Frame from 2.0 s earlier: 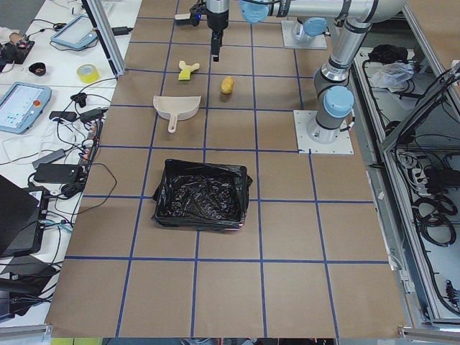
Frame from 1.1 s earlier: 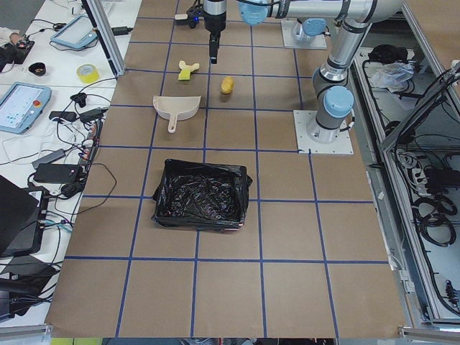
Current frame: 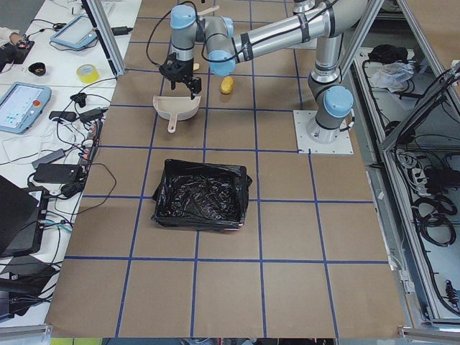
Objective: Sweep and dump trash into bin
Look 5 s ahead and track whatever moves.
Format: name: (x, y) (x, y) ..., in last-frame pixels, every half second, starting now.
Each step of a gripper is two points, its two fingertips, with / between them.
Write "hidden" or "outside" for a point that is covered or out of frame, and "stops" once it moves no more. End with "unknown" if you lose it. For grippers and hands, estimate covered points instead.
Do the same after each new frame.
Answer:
beige dustpan: (176, 110) (176, 110) (176, 110) (176, 110) (179, 108) (181, 107) (182, 105) (181, 97) (180, 88) stops
beige brush with black bristles: (193, 17) (193, 17) (193, 17) (193, 17) (193, 17) (193, 17) (193, 17) (195, 24) (198, 31) hidden hidden
robot's left gripper: (193, 99)/(175, 90) (176, 115)/(157, 108) (177, 123)/(159, 119) (180, 123)/(162, 120) (180, 125)/(166, 122) (176, 122)/(169, 121) (173, 113)/(166, 112) (176, 98)/(169, 97) (179, 93)/(172, 93) (180, 96)/(174, 95) (181, 98)/(174, 97)
robot's right gripper: (203, 4)/outside (207, 13)/(201, 7) (214, 16)/(209, 11) (215, 16)/(211, 11) (214, 16)/(211, 12) (213, 15)/(211, 12) (212, 13)/(211, 11) (209, 13)/(208, 9) (214, 26)/(214, 22) (218, 45)/(218, 41) (215, 58)/(216, 55)

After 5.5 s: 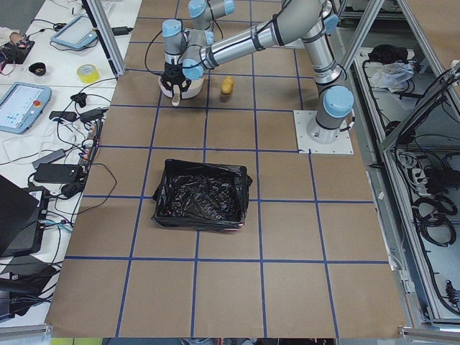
beige dustpan: (180, 87) (180, 87) (182, 85) (190, 88) (199, 93) (212, 101) (225, 109) (226, 110) (226, 110) (226, 110) (222, 104)
beige brush with black bristles: hidden hidden hidden hidden (223, 40) hidden hidden hidden (221, 92) (219, 87) (211, 70)
yellow and green sponge: hidden (179, 86) (180, 85) (186, 88) (194, 93) (208, 102) (221, 110) (222, 111) (223, 111) (223, 111) (218, 106)
pale yellow curved bread piece: hidden (183, 83) (183, 82) (190, 85) (200, 90) (213, 98) (226, 106) stops
robot's left gripper: (181, 99)/(174, 98) (180, 99)/(174, 98) (182, 97)/(175, 96) (183, 98)/(176, 97) (193, 106)/(186, 105) (214, 116)/(207, 115) (224, 122)/(218, 121) stops
robot's right gripper: (212, 70)/(213, 67) (208, 74)/(209, 71) (208, 60)/(209, 56) (221, 41)/(221, 36) (236, 41)/(237, 36) (251, 57)/(251, 52) (256, 71)/(256, 67) (254, 85)/(255, 81) (249, 96)/(250, 93) (245, 95)/(246, 92) (240, 76)/(240, 72)

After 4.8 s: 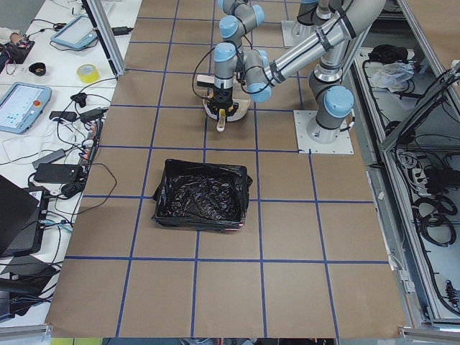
beige dustpan: (226, 110) (217, 98) (208, 86) (208, 105) (212, 135) (212, 162) (202, 181) (191, 199) (178, 200) (163, 194) (157, 187)
beige brush with black bristles: (216, 83) (204, 54) (193, 26) (190, 18) (191, 15) stops
yellow and green sponge: (223, 111) (213, 101) (204, 90) hidden hidden hidden hidden (182, 199) (183, 194) (185, 187) (186, 183)
pale yellow curved bread piece: (228, 108) hidden hidden hidden hidden (213, 166) (205, 182) (196, 199) (196, 208) (200, 213) (201, 215)
yellow-orange oval bread roll: hidden hidden hidden hidden hidden (215, 158) (204, 168) (194, 178) (196, 179) (202, 178) (205, 178)
robot's left gripper: (225, 123)/(218, 122) (221, 117)/(214, 116) (209, 100)/(201, 99) (201, 117)/(193, 116) (206, 151)/(197, 149) (201, 194)/(192, 191) (186, 224)/(177, 219) (168, 226)/(160, 219) (147, 199)/(141, 191) (134, 188)/(130, 179) (119, 170)/(118, 161)
robot's right gripper: (243, 86)/(243, 82) (231, 58)/(231, 54) (216, 26)/(216, 22) (209, 12)/(209, 9) (208, 12)/(208, 9) (212, 14)/(212, 11) (214, 16)/(215, 13) (214, 16)/(215, 13) (213, 16)/(213, 10) (211, 15)/(211, 6) (208, 7)/outside

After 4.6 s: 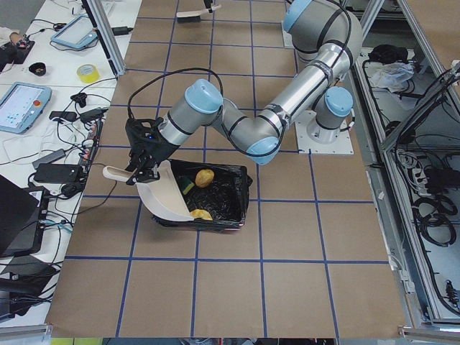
beige dustpan: (160, 192) (157, 186) (154, 179) (150, 173) (157, 174) (165, 176) (169, 176) (171, 175) (172, 174) (171, 169) (178, 151)
robot's left gripper: (129, 184)/(126, 175) (118, 163)/(117, 155) (124, 145)/(124, 138) (132, 138)/(132, 132) (141, 145)/(138, 139) (150, 152)/(145, 146) (158, 148)/(152, 142) (161, 150)/(154, 145) (154, 149)/(148, 144) (145, 150)/(139, 144) (163, 146)/(156, 141)
robot's right gripper: (210, 14)/(211, 5) (207, 2)/outside outside outside outside outside stops

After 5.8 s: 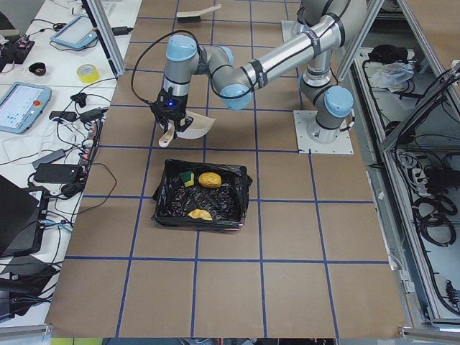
beige dustpan: (189, 126) (179, 104) (174, 94) (176, 93) (183, 101) (181, 109) (178, 110) stops
robot's left gripper: (174, 138)/(166, 135) (171, 116)/(163, 114) (165, 102)/(158, 100) (166, 104)/(159, 102) (168, 113)/(162, 111) (169, 123)/(162, 121) (166, 125)/(160, 122) (166, 126)/(159, 124) (166, 126)/(159, 125) (167, 125)/(160, 124) (171, 125)/(164, 124)

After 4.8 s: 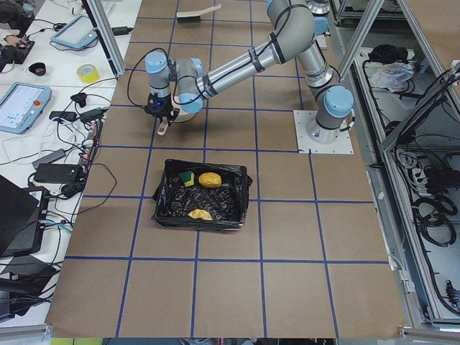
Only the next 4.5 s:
robot's left gripper: (169, 125)/(163, 124) (171, 125)/(164, 123) (172, 125)/(162, 123) (173, 104)/(161, 101) (180, 82)/(165, 72) (180, 70)/(169, 53) (191, 66)/(187, 49) (202, 65)/(204, 52) (211, 61)/(212, 47) (212, 60)/(214, 46)

